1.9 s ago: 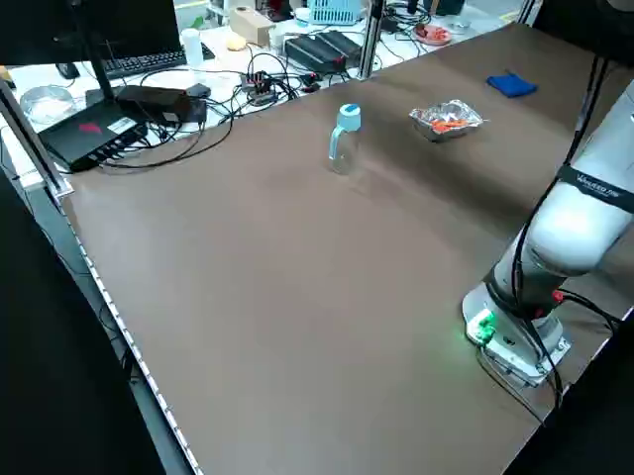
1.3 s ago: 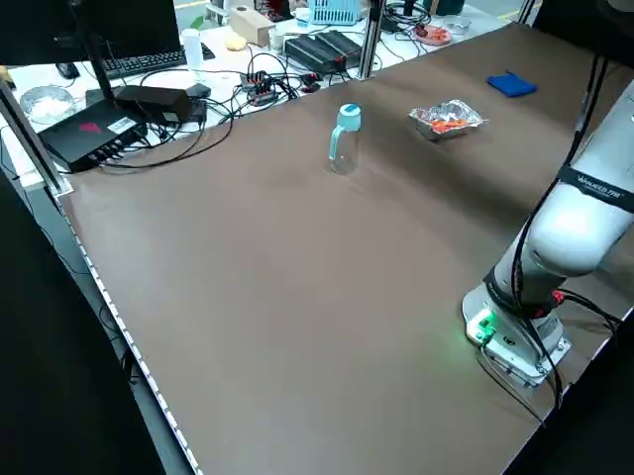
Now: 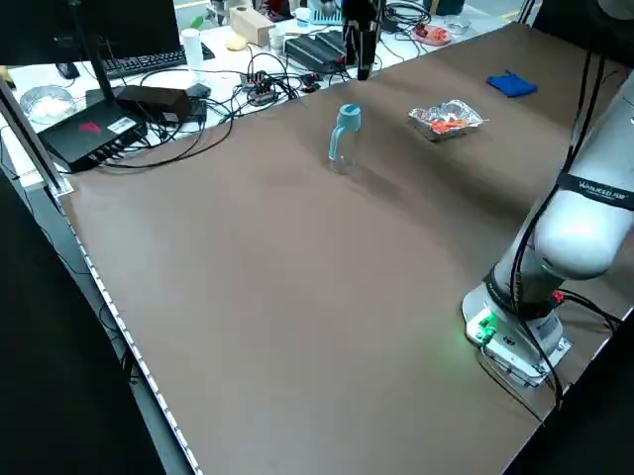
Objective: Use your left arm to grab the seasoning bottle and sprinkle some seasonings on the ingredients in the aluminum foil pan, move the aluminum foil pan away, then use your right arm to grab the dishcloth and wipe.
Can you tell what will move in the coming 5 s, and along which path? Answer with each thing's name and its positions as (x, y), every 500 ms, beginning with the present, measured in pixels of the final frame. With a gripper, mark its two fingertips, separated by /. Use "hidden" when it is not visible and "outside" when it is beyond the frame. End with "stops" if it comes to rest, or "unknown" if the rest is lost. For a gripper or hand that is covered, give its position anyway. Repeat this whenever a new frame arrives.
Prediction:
left gripper: (351, 64)/(364, 76) (337, 83)/(356, 95) (324, 101)/(348, 114) (320, 115)/(345, 128) (321, 125)/(346, 138) (323, 133)/(346, 144) (324, 140)/(346, 149) (325, 145)/(345, 154) (327, 147)/(344, 154) stops

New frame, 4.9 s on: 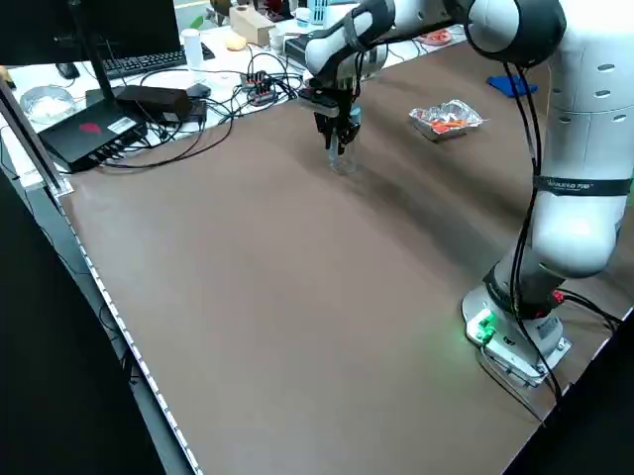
clear seasoning bottle with blue lid: (345, 140) (345, 140) (345, 140) (345, 139) (345, 128) (367, 109) (398, 85) (426, 64) (426, 72) (426, 81) (426, 88)
left gripper: (328, 149)/(341, 154) (329, 149)/(339, 154) (329, 149)/(337, 153) (329, 149)/(337, 152) (329, 138)/(336, 141) (351, 113)/(358, 117) (382, 83)/(387, 88) (410, 56)/(415, 61) (413, 61)/(418, 66) (416, 66)/(421, 72) (418, 70)/(423, 76)

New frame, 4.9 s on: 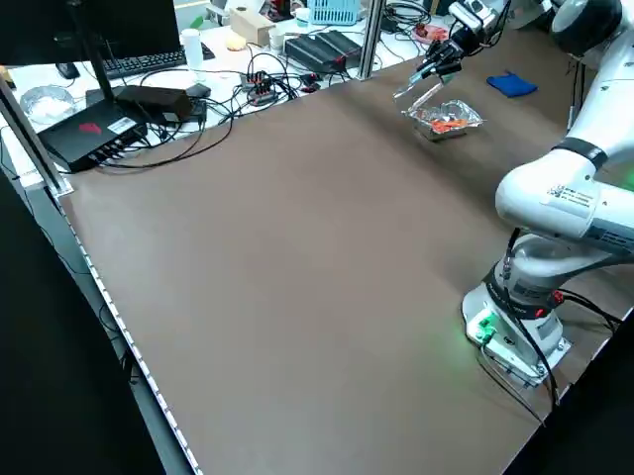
clear seasoning bottle with blue lid: (426, 88) (423, 88) (425, 89) (430, 87) (423, 71) (417, 55) (399, 62) (366, 101) (366, 114) (365, 126) (365, 138)
left gripper: (418, 70)/(423, 76) (417, 70)/(422, 76) (420, 70)/(424, 76) (422, 69)/(427, 74) (409, 61)/(414, 66) (395, 52)/(400, 57) (374, 64)/(380, 69) (344, 105)/(350, 110) (344, 118)/(350, 123) (344, 131)/(351, 136) (344, 139)/(353, 145)
right gripper: outside outside outside outside outside outside outside (526, 48)/(536, 43) (518, 62)/(529, 57) (511, 75)/(522, 71) (505, 87)/(515, 83)

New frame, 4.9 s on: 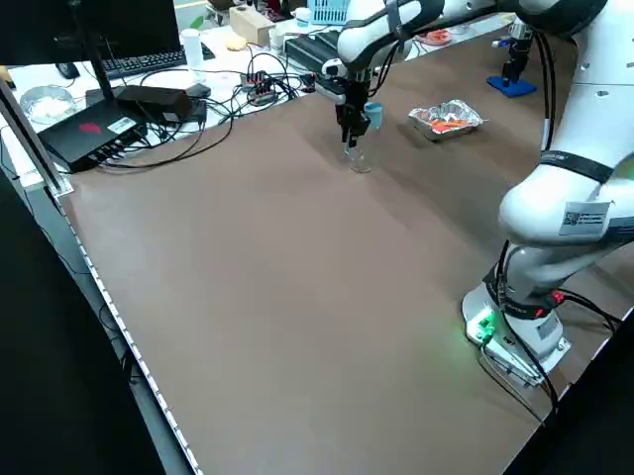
aluminum foil pan with food: (446, 120) (446, 120) (446, 120) (446, 120) (446, 120) (446, 120) (445, 120) (444, 119) (448, 121) (459, 126) (481, 139)
left gripper: (344, 142)/(352, 147) (344, 119)/(359, 130) (359, 96)/(376, 110) (398, 75)/(408, 88) (425, 66)/(431, 76) (423, 90)/(434, 90) (424, 110)/(435, 106) (430, 124)/(436, 126) (437, 134)/(440, 139) (445, 137)/(449, 142) (468, 151)/(472, 157)

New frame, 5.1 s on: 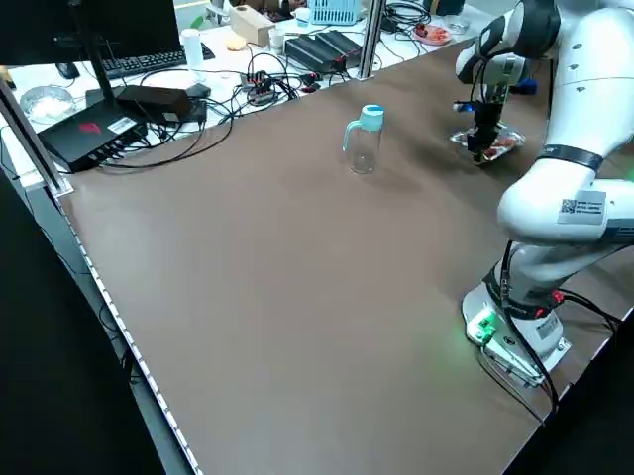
aluminum foil pan with food: (487, 142) (505, 153) (516, 159) stops
blue dishcloth: (515, 82) hidden hidden (480, 105) (471, 114) (463, 122) (457, 128) (459, 128) (459, 129) (462, 126) (471, 116)
left gripper: (474, 155)/(477, 161) (490, 170)/(497, 176) (497, 166)/(508, 169) (486, 132)/(503, 130) (450, 95)/(472, 95) (414, 59)/(442, 59) (388, 32)/(419, 33) outside outside outside outside
right gripper: (512, 82)/(516, 80) (512, 73)/(516, 71) (501, 77)/(505, 75) (478, 99)/(482, 97) (469, 109)/(473, 107) (460, 119)/(464, 117) (454, 127)/(458, 125) (454, 127)/(458, 125) (454, 129)/(458, 127) (457, 126)/(461, 124) (465, 113)/(469, 111)

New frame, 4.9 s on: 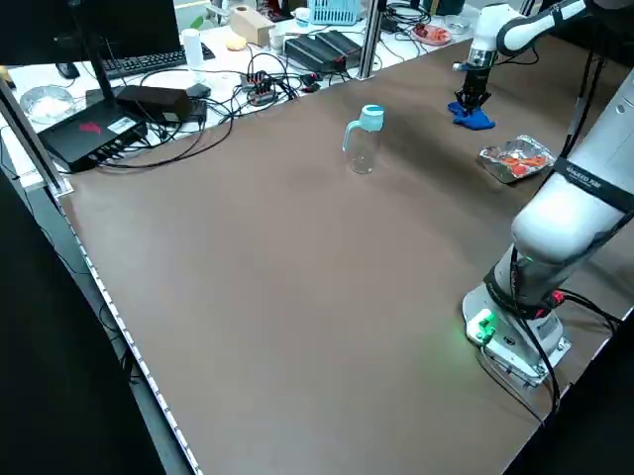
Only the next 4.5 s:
blue dishcloth: (472, 117) (469, 113) (494, 75) (505, 62) (507, 69) (508, 75) stops
right gripper: (466, 115)/(470, 113) (465, 109)/(469, 107) (492, 69)/(496, 67) (504, 57)/(508, 55) (505, 65)/(509, 63) (506, 73)/(510, 72) (502, 69)/(511, 63) outside outside outside

